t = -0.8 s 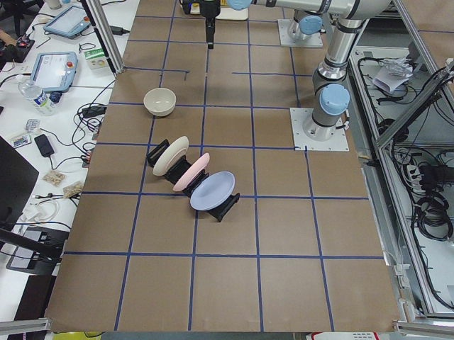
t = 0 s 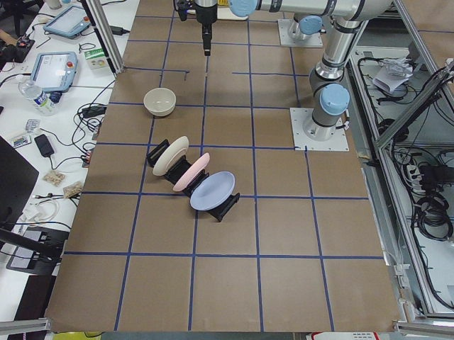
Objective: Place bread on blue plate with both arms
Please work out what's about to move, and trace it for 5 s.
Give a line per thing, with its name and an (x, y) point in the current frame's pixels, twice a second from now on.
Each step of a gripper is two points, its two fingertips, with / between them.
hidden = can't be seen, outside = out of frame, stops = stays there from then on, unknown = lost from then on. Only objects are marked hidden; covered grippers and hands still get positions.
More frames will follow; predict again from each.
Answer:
blue plate: (212, 191) (212, 191) (212, 191) (212, 191) (212, 191) (212, 191) (213, 189) (224, 180) (242, 165) (235, 136) (222, 103)
right gripper: (207, 56)/(207, 53) (211, 94)/(213, 90) (215, 135)/(220, 130) (221, 182)/(227, 178) (223, 201)/(229, 197) (224, 204)/(229, 200) (226, 202)/(229, 200) (237, 196)/(239, 193) (255, 185)/(258, 182) (245, 156)/(247, 152) (229, 122)/(231, 119)

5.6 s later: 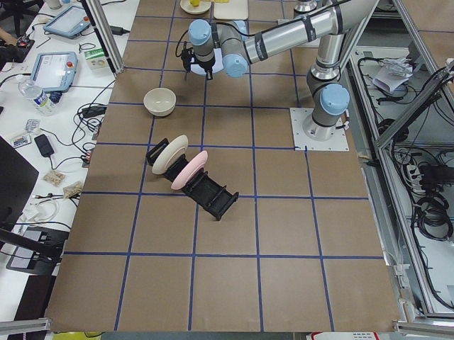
blue plate: (206, 62) (210, 67) (213, 71) stops
yellow ridged bread: (221, 0) (216, 9) (213, 21) (213, 39) (213, 57) (213, 72) stops
right gripper: (209, 79)/(210, 77) (210, 84)/(210, 81) (211, 83)/(211, 81) (212, 71)/(212, 68) (212, 59)/(212, 56) (213, 50)/(213, 47) stops
left gripper: outside outside (207, 23)/(207, 18) (207, 41)/(207, 36) (207, 59)/(207, 54) (206, 74)/(206, 68) (205, 74)/(205, 67) (203, 52)/(204, 47) (203, 36)/(204, 32) outside outside

